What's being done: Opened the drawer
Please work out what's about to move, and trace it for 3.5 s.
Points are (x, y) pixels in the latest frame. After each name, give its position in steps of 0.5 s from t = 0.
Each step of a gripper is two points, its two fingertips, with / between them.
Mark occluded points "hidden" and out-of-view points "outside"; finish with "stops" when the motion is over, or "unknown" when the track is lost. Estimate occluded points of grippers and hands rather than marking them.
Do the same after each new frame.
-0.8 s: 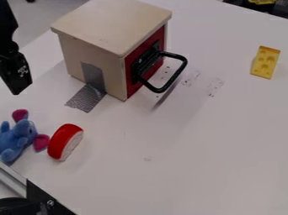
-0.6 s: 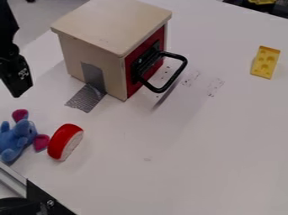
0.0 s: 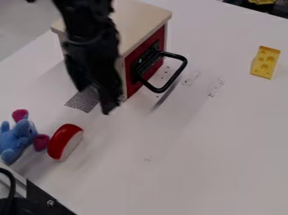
red-fronted wooden drawer with black handle: (117, 49) (117, 49) (117, 49) (117, 49) (128, 54) (139, 59) (150, 64) (159, 68)
black robot gripper: (106, 113)/(80, 89) (168, 103)/(144, 81) (189, 93)/(166, 73) (190, 89)/(170, 72) (193, 91)/(184, 85) (212, 93)/(197, 82) (231, 95)/(209, 78) (247, 97)/(219, 75)

